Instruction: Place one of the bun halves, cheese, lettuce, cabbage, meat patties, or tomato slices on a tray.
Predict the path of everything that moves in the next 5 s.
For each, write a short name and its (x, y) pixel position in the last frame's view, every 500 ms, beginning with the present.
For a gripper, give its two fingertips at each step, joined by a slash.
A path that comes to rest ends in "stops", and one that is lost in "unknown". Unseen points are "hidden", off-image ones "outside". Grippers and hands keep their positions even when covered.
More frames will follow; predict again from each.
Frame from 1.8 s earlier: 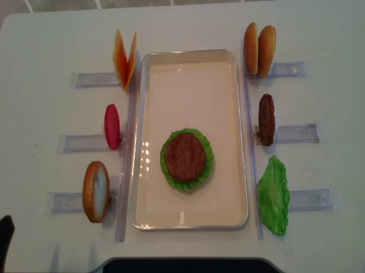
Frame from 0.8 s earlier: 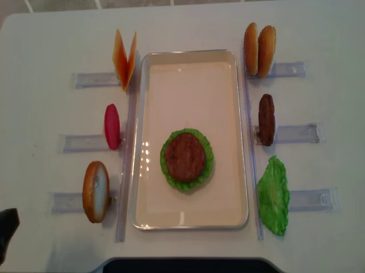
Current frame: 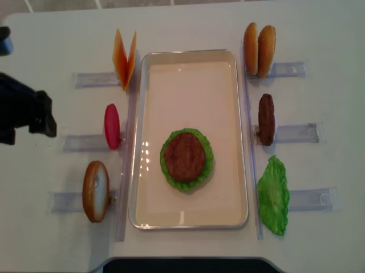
black robot gripper: (54, 136)/(12, 144) (64, 86)/(25, 92) (74, 44)/(37, 49) (84, 29)/(50, 35) (95, 18)/(64, 27) (119, 18)/(89, 29) (144, 26)/(113, 34) (154, 36)/(122, 41) (153, 48)/(122, 51) (152, 60)/(123, 61) (140, 62)/(128, 62)

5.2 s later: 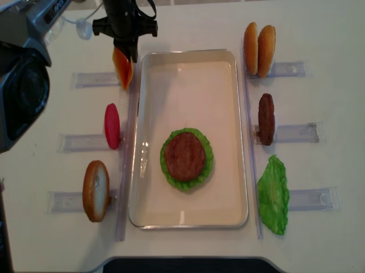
orange cheese slice: (129, 62) (147, 64) (166, 92) (185, 120) (195, 147) (191, 151) (186, 155) (182, 150) (181, 150) (178, 152) (175, 152)
black robot gripper: (135, 62)/(130, 61) (148, 59)/(142, 59) (164, 89)/(159, 89) (181, 118)/(177, 119) (190, 145)/(186, 147) (186, 151)/(183, 152) (182, 154)/(179, 155) (178, 148)/(174, 150) (177, 150)/(174, 151) (173, 151)/(170, 152) (169, 150)/(166, 151)

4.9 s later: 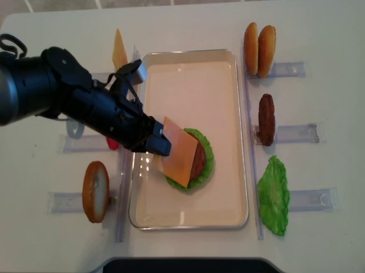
black robot gripper: (169, 150)/(166, 151) (169, 148)/(166, 150) (169, 152)/(167, 154) (177, 154)/(156, 158) (171, 138)/(145, 139) (116, 110)/(85, 107) (62, 94)/(25, 90) (41, 138)/(0, 138) (41, 200)/(0, 206) (31, 221)/(0, 227) (17, 217)/(0, 222)

